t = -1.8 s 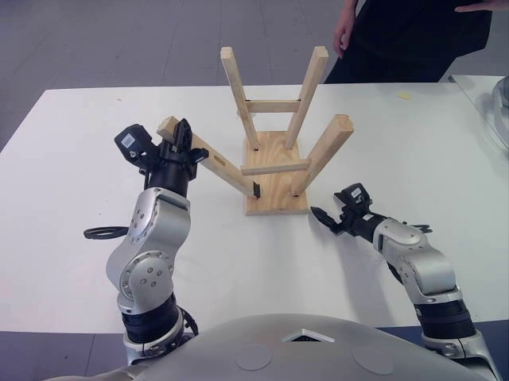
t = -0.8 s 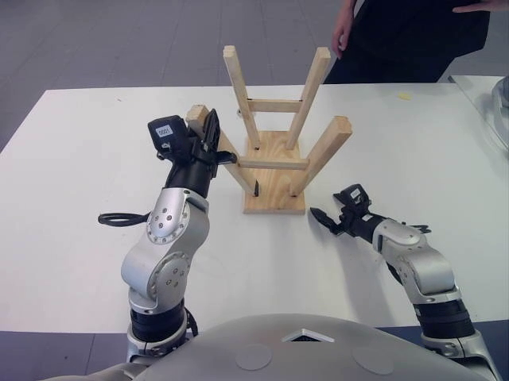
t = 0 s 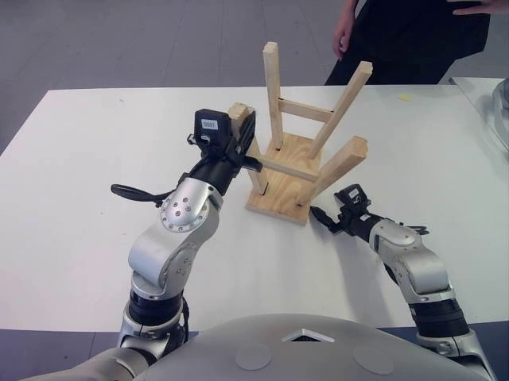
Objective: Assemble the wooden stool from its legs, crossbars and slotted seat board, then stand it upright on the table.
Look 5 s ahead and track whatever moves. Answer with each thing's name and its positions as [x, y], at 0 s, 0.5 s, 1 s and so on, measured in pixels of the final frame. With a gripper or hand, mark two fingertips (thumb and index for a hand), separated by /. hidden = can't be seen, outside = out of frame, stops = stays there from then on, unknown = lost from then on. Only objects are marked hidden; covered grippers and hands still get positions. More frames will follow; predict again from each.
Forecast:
wooden stool: [294, 145] [289, 144] [289, 143] [290, 143] [292, 145] [295, 145] [299, 146] [317, 164] [360, 209] [402, 254] [402, 254]
wooden stool leg: [250, 151] [245, 148] [245, 147] [246, 147] [247, 147] [248, 144] [248, 141] [265, 150] [308, 177] [350, 204] [350, 204]
left gripper: [235, 113]/[254, 111] [231, 148]/[254, 149] outside outside [196, 116]/[229, 124] [195, 111]/[231, 117] [194, 106]/[232, 110] [191, 96]/[232, 97] [186, 76]/[230, 75] [181, 57]/[227, 52] [204, 56]/[247, 56]
right gripper: [310, 206]/[334, 194] [310, 197]/[335, 187] [339, 168]/[368, 158] [363, 156]/[400, 150] [375, 165]/[420, 164] [356, 154]/[399, 148] [337, 143]/[379, 132] [326, 136]/[367, 123] outside outside [459, 1]/[477, 0]
hand on the left: [344, 52]/[340, 60] [354, 47]/[348, 58] outside outside outside outside outside outside outside outside outside

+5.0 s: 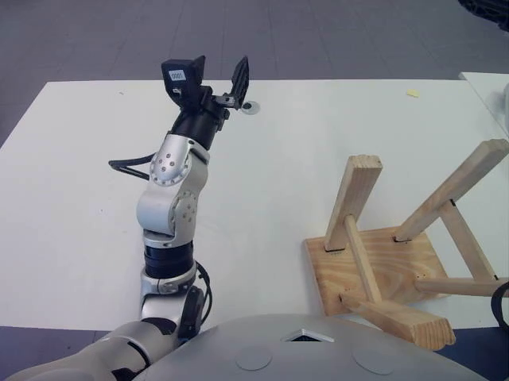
wooden stool: [402, 254] [405, 255] [408, 256] [410, 256] [409, 255] [380, 220] [331, 187] [312, 170] [305, 156] stops
wooden stool leg: [350, 204] [354, 204] [358, 205] [360, 205] [360, 204] [321, 179] [267, 154] [251, 137] [251, 121] stops
left gripper: [204, 56]/[247, 56] [264, 84]/[301, 94] [324, 112]/[356, 133] [361, 137]/[388, 163] [366, 157]/[384, 177] [323, 142]/[333, 156] [259, 115]/[269, 129] [241, 88]/[250, 110] outside outside [237, 169]/[244, 187]
right gripper: [459, 1]/[477, 0] [446, 2]/[463, 0] [433, 3]/[450, 0] [427, 2]/[443, 0] [430, 0]/[446, 0] [429, 5]/[445, 0] [427, 22]/[443, 2] [427, 40]/[441, 15] [418, 63]/[433, 49] [391, 118]/[404, 101] [363, 174]/[375, 153]

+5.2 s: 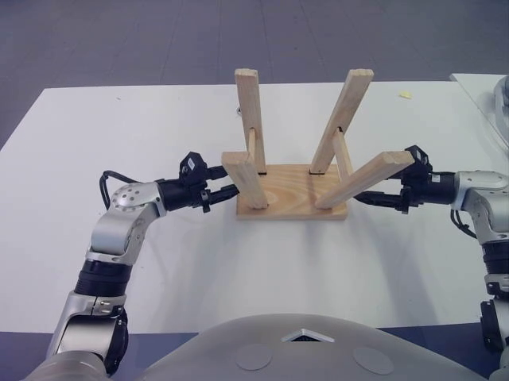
wooden stool: [303, 157] [305, 158] [301, 153] [293, 113] [292, 98] [297, 112] [299, 133] [291, 142] [281, 139] stops
wooden stool leg: [251, 122] [252, 124] [248, 122] [245, 97] [248, 96] [253, 121] [258, 143] [255, 151] [251, 145] stops
left gripper: [237, 169]/[244, 187] [239, 187]/[246, 204] [248, 192]/[255, 205] [247, 146]/[254, 155] [248, 120]/[255, 127] [256, 127]/[263, 132] [260, 136]/[266, 138] [252, 115]/[258, 115] [214, 86]/[224, 93] [186, 126]/[192, 144] [209, 160]/[209, 183]
right gripper: [352, 196]/[363, 174] [342, 206]/[354, 181] [331, 200]/[342, 184] [328, 151]/[337, 142] [331, 123]/[339, 117] [335, 125]/[341, 121] [336, 138]/[341, 137] [326, 143]/[332, 143] [336, 154]/[342, 147] [360, 187]/[360, 169] [341, 207]/[341, 183]

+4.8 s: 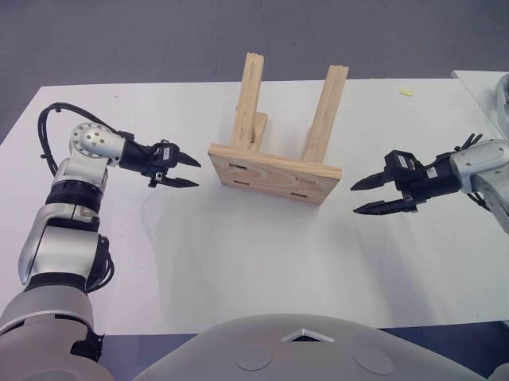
wooden stool: [281, 141] [282, 141] [279, 131] [278, 117] [278, 97] [273, 77] [261, 57] [270, 81] [280, 103] [282, 109] [280, 108]
wooden stool leg: [251, 147] [252, 147] [249, 139] [245, 128] [241, 111] [231, 97] [216, 86] [230, 118] [239, 140] [239, 145] [237, 145]
left gripper: [201, 166]/[200, 185] [222, 150]/[223, 179] [223, 144]/[228, 164] [225, 129]/[232, 144] [228, 101]/[235, 115] [222, 64]/[229, 74] [204, 15]/[208, 16] [214, 40]/[219, 29] [225, 71]/[234, 52] outside [107, 100]/[150, 106]
right gripper: [353, 210]/[350, 189] [324, 202]/[327, 174] [318, 181]/[324, 163] [317, 154]/[324, 141] [324, 116]/[330, 104] [329, 71]/[334, 65] [330, 15]/[334, 23] [328, 33]/[331, 47] [354, 40]/[362, 70] [361, 30]/[374, 68] [388, 90]/[417, 102]

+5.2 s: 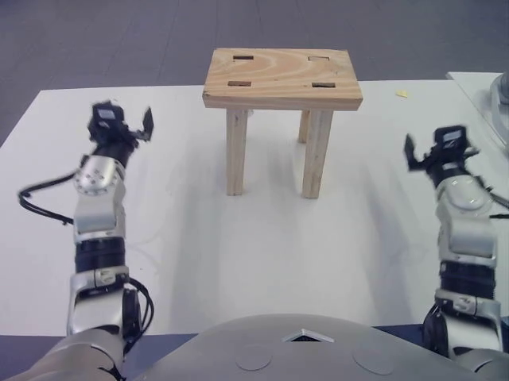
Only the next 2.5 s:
left gripper: [107, 100]/[150, 106] [123, 97]/[163, 98] [155, 100]/[191, 99] [153, 104]/[188, 102] [155, 110]/[190, 107] [157, 115]/[192, 112]
right gripper: [408, 133]/[447, 129] [365, 129]/[404, 125] [364, 124]/[403, 125] [362, 124]/[400, 126] [359, 129]/[397, 131] [360, 136]/[398, 137]

